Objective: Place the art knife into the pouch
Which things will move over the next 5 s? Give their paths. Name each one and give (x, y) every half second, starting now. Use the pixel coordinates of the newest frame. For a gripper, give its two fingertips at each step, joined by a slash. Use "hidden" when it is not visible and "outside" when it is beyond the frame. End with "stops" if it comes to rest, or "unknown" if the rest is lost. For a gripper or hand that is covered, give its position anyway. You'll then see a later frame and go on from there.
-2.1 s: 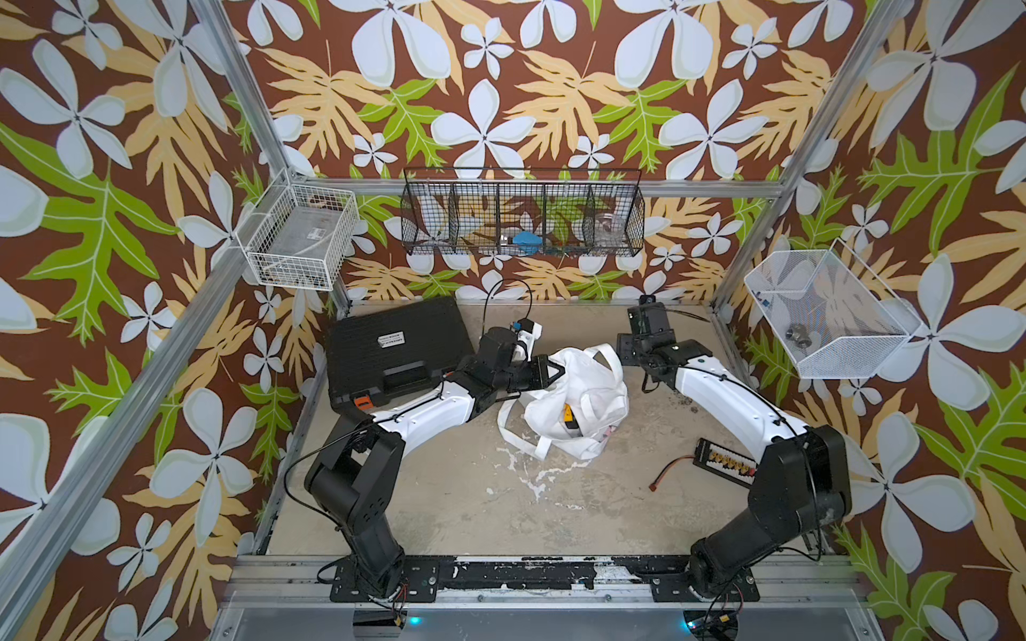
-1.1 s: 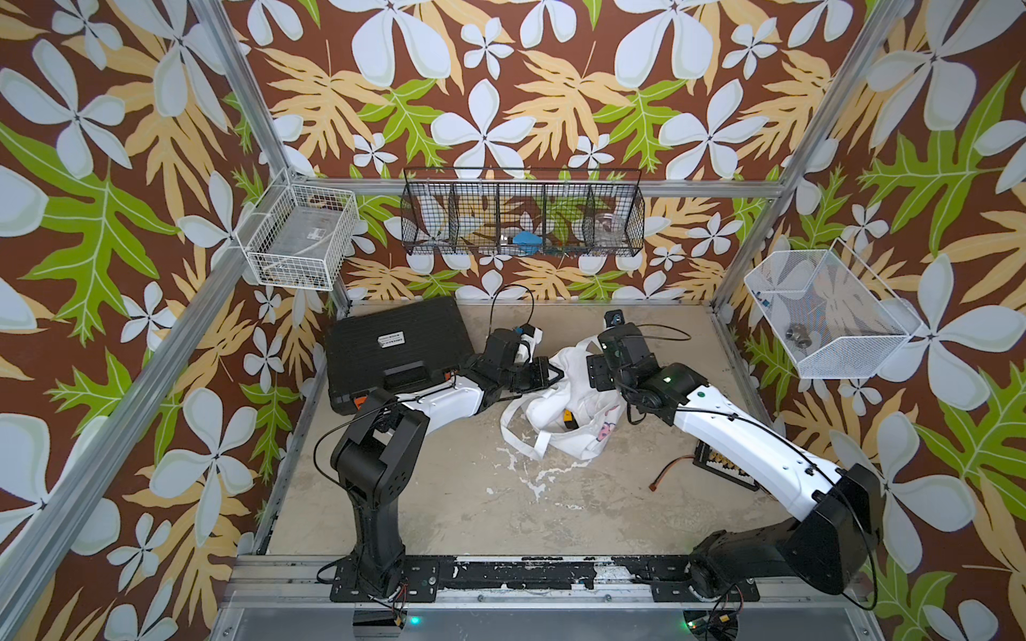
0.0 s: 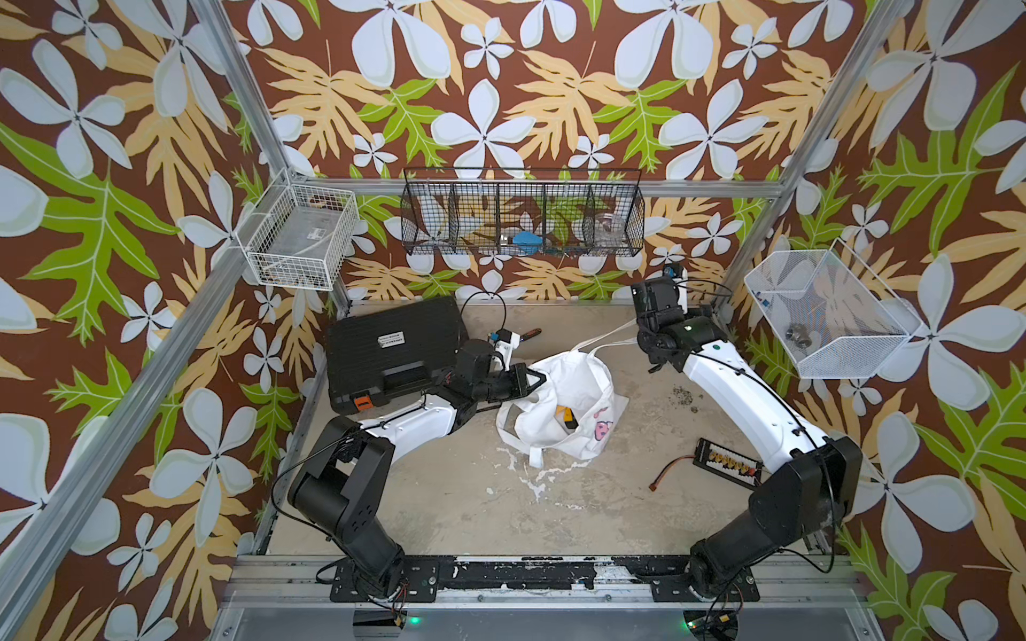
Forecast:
white cartoon-print tote pouch: (566, 402) (566, 402) (567, 401) (566, 400) (564, 399) (570, 394) (598, 375) (580, 399) (586, 373) (566, 371) (545, 369)
robot's left gripper: (544, 378)/(544, 378) (540, 376)/(540, 376) (544, 367)/(545, 367) (544, 367)/(544, 366) (543, 367)/(544, 367) (541, 361)/(541, 361) (520, 339)/(521, 339) (526, 350)/(527, 350) (540, 314)/(541, 314) (564, 287)/(565, 287) (553, 299)/(553, 299)
robot's right gripper: (672, 315)/(708, 314) (670, 332)/(703, 330) (648, 319)/(696, 321) (589, 381)/(630, 380) (570, 408)/(607, 408) (608, 380)/(609, 380) (682, 341)/(683, 341) (647, 343)/(648, 343) (661, 342)/(662, 342) (539, 374)/(541, 373) (584, 330)/(619, 320)

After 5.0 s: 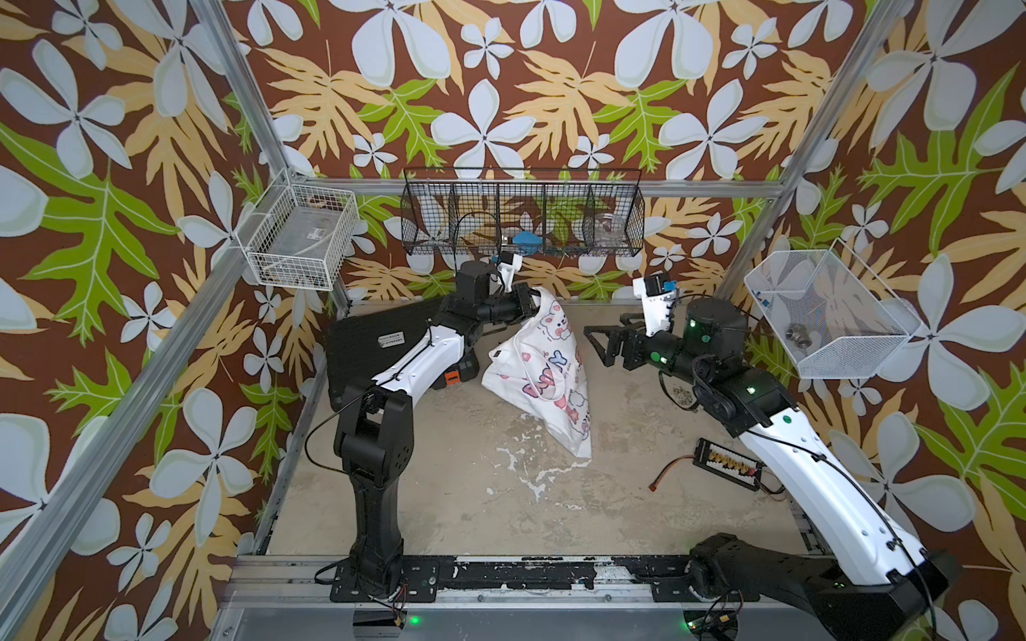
white cartoon-print tote pouch: (543, 369) (545, 377) (544, 381) (547, 377) (574, 370) (575, 379) (575, 383) (579, 375) (583, 376) (573, 399) (558, 409)
robot's left gripper: (553, 299)/(553, 299) (554, 316)/(554, 316) (558, 322)/(558, 322) (534, 294)/(543, 290) (488, 352)/(506, 345) (506, 393)/(523, 385) (525, 380)/(536, 372) (538, 357)/(538, 357) (513, 346)/(514, 346) (509, 342)/(510, 342) (512, 331)/(514, 330)
robot's right gripper: (584, 330)/(619, 320) (572, 330)/(596, 325) (549, 338)/(567, 327) (563, 330)/(564, 329) (591, 330)/(592, 330) (596, 342)/(597, 342) (596, 343)/(596, 343) (606, 339)/(606, 339) (642, 337)/(643, 337) (632, 366)/(633, 366) (601, 371)/(609, 371)

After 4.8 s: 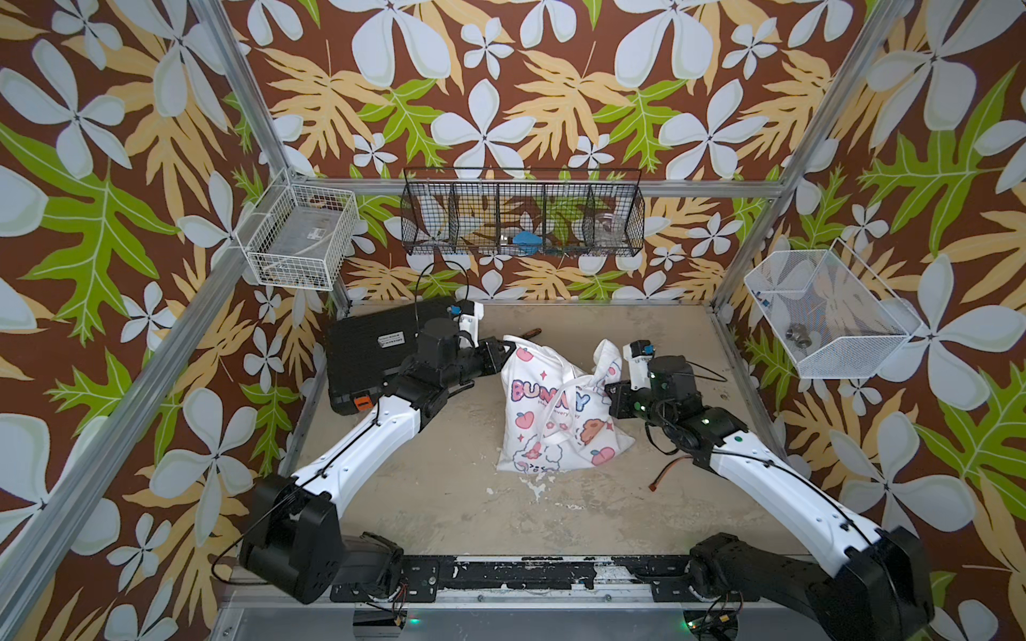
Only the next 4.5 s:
robot's left gripper: (511, 345)/(513, 344) (482, 332)/(512, 325) (395, 383)/(436, 370) (388, 404)/(428, 399) (388, 397)/(429, 394) stops
robot's right gripper: (607, 388)/(607, 388) (609, 354)/(651, 354) (633, 386)/(676, 389) (653, 392)/(697, 399) (662, 402)/(706, 410) (661, 398)/(705, 405) (654, 390)/(696, 392) (650, 396)/(691, 395) (647, 388)/(687, 387) (647, 388)/(687, 387)

